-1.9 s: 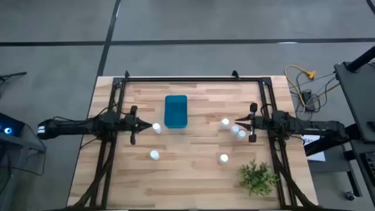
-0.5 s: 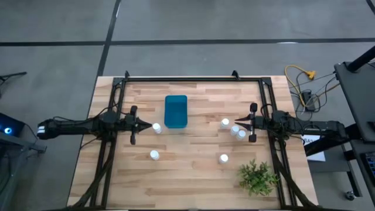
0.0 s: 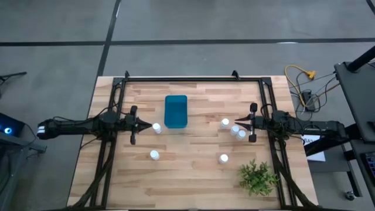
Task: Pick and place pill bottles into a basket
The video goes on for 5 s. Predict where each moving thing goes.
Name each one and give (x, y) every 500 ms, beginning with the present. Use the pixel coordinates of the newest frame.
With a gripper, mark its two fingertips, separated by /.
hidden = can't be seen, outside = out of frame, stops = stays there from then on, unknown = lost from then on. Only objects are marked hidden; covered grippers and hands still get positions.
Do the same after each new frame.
robot's left gripper: (152, 127)/(152, 127) (152, 127)/(152, 127) (152, 127)/(152, 127) (152, 127)/(152, 127) (152, 127)/(152, 127) (152, 127)/(152, 127) (152, 126)/(152, 127) (152, 125)/(152, 125) (151, 120)/(151, 120) (150, 114)/(150, 114) (149, 112)/(149, 112)
robot's right gripper: (234, 122)/(234, 121) (234, 122)/(234, 121) (234, 122)/(234, 121) (234, 122)/(234, 121) (234, 122)/(234, 121) (234, 122)/(234, 121) (235, 122)/(235, 120) (237, 118)/(237, 117) (237, 117)/(237, 116) (237, 118)/(237, 115) (243, 123)/(242, 115)

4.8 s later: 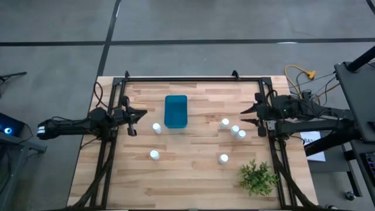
robot's right gripper: (241, 120)/(240, 115) (244, 127)/(243, 118) (245, 133)/(245, 124) (244, 135)/(243, 126) (243, 137)/(242, 128) (243, 137)/(242, 128) (242, 137)/(241, 129) stops

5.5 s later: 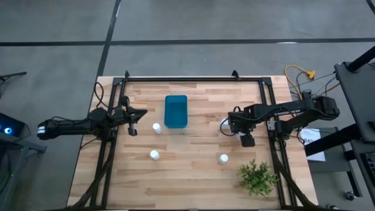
white pill bottle: (241, 135) (240, 135) (240, 137) (240, 141) (221, 136) (204, 126) (196, 123) (193, 125) (190, 126) (190, 123) (190, 120)
robot's left gripper: (149, 112)/(149, 112) (149, 112)/(149, 112) (149, 112)/(149, 112) (149, 111)/(149, 112) (145, 104)/(146, 109) (147, 104)/(148, 110) (150, 101)/(150, 108) (167, 107)/(166, 114) (180, 111)/(177, 118) (192, 114)/(189, 121) (194, 116)/(191, 123)
robot's right gripper: (241, 139)/(240, 131) (241, 137)/(240, 132) (242, 139)/(241, 134) (242, 144)/(241, 139) (224, 138)/(221, 133) (206, 125)/(204, 118) (196, 129)/(195, 123) (194, 126)/(193, 120) (194, 127)/(193, 121) (194, 127)/(193, 121) (194, 123)/(193, 116)

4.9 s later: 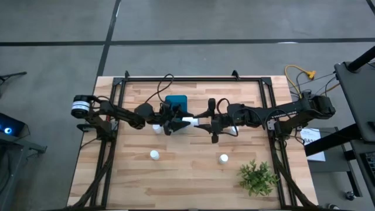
white pill bottle: (190, 121) (190, 119) (190, 119) (190, 119) (190, 118) (189, 115) (188, 113) (186, 115) (188, 118) (192, 121) (192, 122)
robot's right gripper: (194, 124)/(193, 118) (193, 122)/(193, 116) (194, 123)/(193, 117) (194, 124)/(193, 117) (194, 123)/(193, 115) (197, 120)/(197, 111) (197, 121)/(199, 106) (200, 130)/(199, 113) (200, 128)/(198, 112) (207, 128)/(205, 111) (199, 130)/(197, 113)

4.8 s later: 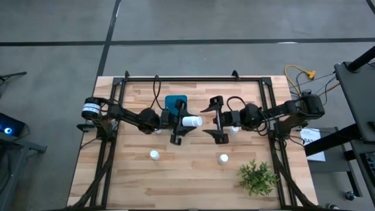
white pill bottle: (192, 121) (192, 123) (192, 122) (192, 122) (194, 119) (199, 114) (204, 105) (204, 98) (202, 98) (201, 100) (201, 101)
robot's left gripper: (197, 118)/(196, 125) (197, 119)/(196, 127) (197, 119)/(196, 126) (197, 119)/(196, 126) (200, 118)/(197, 132) (202, 118)/(200, 132) (199, 111)/(199, 124) (199, 104)/(203, 116) (196, 99)/(203, 110) stops
robot's right gripper: (202, 129)/(200, 112) (198, 129)/(195, 113) (197, 126)/(195, 118) (196, 125)/(195, 118) (198, 123)/(197, 116) (204, 124)/(203, 117) (203, 107)/(204, 101) (202, 102)/(205, 97) (198, 103)/(200, 99) (198, 106)/(199, 102) (197, 107)/(199, 102)

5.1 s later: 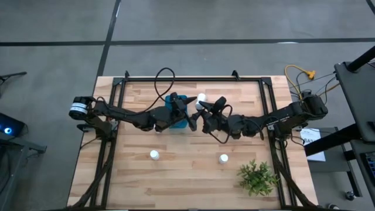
white pill bottle: (200, 101) (200, 102) (200, 103) (199, 103) (202, 104) (202, 104) (199, 102) (187, 98) (174, 98) (169, 96) (172, 101)
robot's left gripper: (197, 97)/(204, 108) (196, 98)/(204, 108) (196, 98)/(204, 108) (196, 99)/(203, 108) (198, 102)/(202, 106) (198, 102)/(201, 107) (196, 101)/(200, 106) (184, 96)/(188, 101) (169, 93)/(173, 98) (167, 92)/(171, 97) (170, 98)/(173, 102)
robot's right gripper: (197, 107)/(199, 103) (195, 109)/(197, 105) (195, 109)/(197, 105) (195, 109)/(197, 105) (195, 110)/(197, 105) (195, 110)/(196, 105) (195, 111)/(197, 105) (199, 114)/(202, 107) (203, 116)/(205, 108) (200, 117)/(201, 109) (201, 116)/(201, 108)

